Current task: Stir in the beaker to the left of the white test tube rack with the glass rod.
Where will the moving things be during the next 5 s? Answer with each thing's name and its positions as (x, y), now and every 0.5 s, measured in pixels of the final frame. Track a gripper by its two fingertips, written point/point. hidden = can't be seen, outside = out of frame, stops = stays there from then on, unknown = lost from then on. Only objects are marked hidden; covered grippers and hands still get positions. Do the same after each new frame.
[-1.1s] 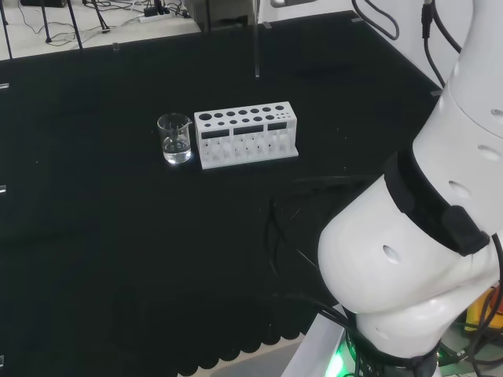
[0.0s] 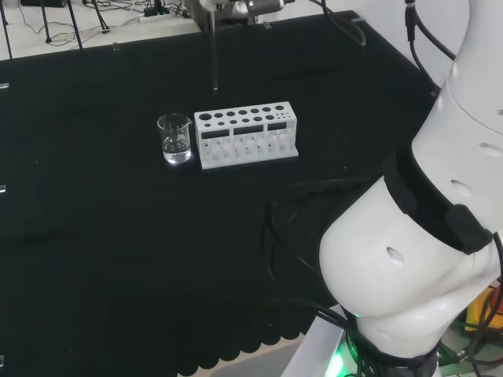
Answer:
glass rod: (214, 48) (184, 62) (166, 74) (166, 86) (166, 97) (164, 103) (161, 108) (171, 106) (181, 103) (175, 106) (168, 110)
robot gripper: (208, 9)/(216, 9) (177, 22)/(185, 21) (158, 35)/(166, 33) (157, 46)/(165, 45) (157, 58)/(164, 57) (153, 66)/(161, 64) (149, 72)/(156, 71) (163, 70)/(171, 69) (176, 67)/(184, 66) (166, 71)/(174, 69) (157, 77)/(165, 75)

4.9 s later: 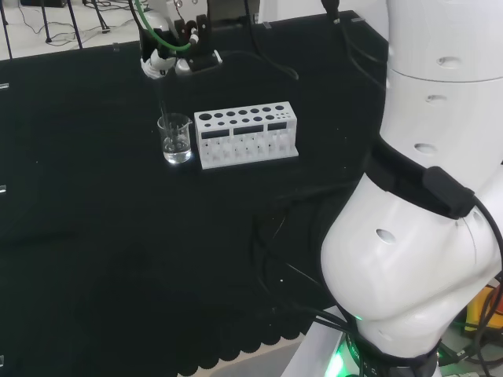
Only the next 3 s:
glass rod: (166, 111) (175, 109) (184, 108) (178, 109) (166, 109) (179, 101) (178, 104)
robot gripper: (155, 77)/(163, 75) (168, 75)/(176, 74) (181, 74)/(189, 73) (174, 74)/(182, 73) (158, 73)/(166, 72) (174, 65)/(182, 64) (171, 68)/(178, 67)

